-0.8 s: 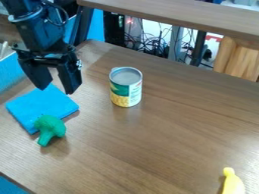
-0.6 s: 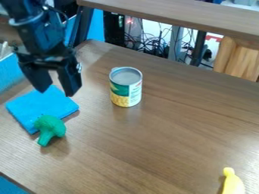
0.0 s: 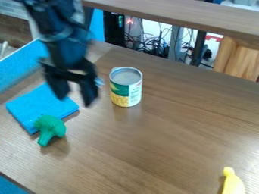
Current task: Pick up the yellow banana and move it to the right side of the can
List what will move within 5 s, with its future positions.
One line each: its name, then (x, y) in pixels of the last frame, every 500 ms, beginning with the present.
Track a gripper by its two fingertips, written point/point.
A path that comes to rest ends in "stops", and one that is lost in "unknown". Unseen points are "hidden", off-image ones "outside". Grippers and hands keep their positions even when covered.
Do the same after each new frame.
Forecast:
yellow banana: (233, 188) (233, 188) (233, 188) (233, 188) (233, 188) (230, 192) (224, 192) (218, 145) (201, 122) (181, 112) (161, 103)
black robot gripper: (61, 100)/(87, 107) (136, 124)/(164, 139) (191, 157)/(222, 178) (223, 177)/(253, 192) (227, 188)/(257, 192) (218, 192)/(246, 192) (219, 192)/(245, 192) (220, 141)/(245, 151) (202, 117)/(225, 129) (179, 108)/(202, 119) (156, 100)/(178, 109)

